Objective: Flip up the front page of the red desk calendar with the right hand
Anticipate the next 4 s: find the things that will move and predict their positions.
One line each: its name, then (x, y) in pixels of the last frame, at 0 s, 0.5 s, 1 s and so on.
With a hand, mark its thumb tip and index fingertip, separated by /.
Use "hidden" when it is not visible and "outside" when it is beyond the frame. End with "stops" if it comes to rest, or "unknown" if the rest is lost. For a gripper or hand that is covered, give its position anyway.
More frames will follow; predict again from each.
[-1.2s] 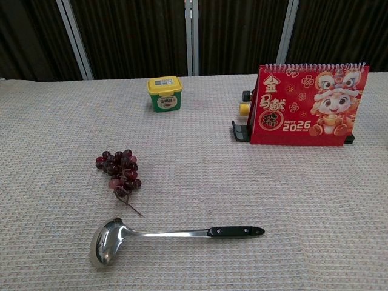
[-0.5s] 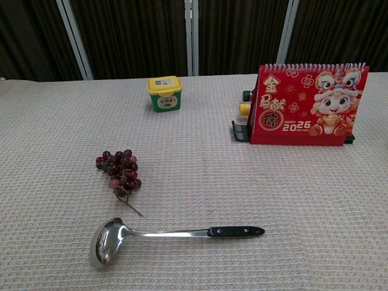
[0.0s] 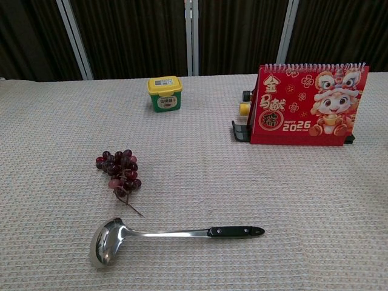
red desk calendar: (306, 105) (306, 105) (306, 105) (306, 105) (305, 104) (302, 100) (298, 92) (298, 78) (299, 75)
black five-fingered robot hand: outside (337, 107)/(350, 132) (338, 125)/(344, 144) (338, 129)/(342, 146) (336, 129)/(338, 143) (328, 114)/(327, 121) (313, 84)/(316, 84) outside (345, 6)/(339, 22)

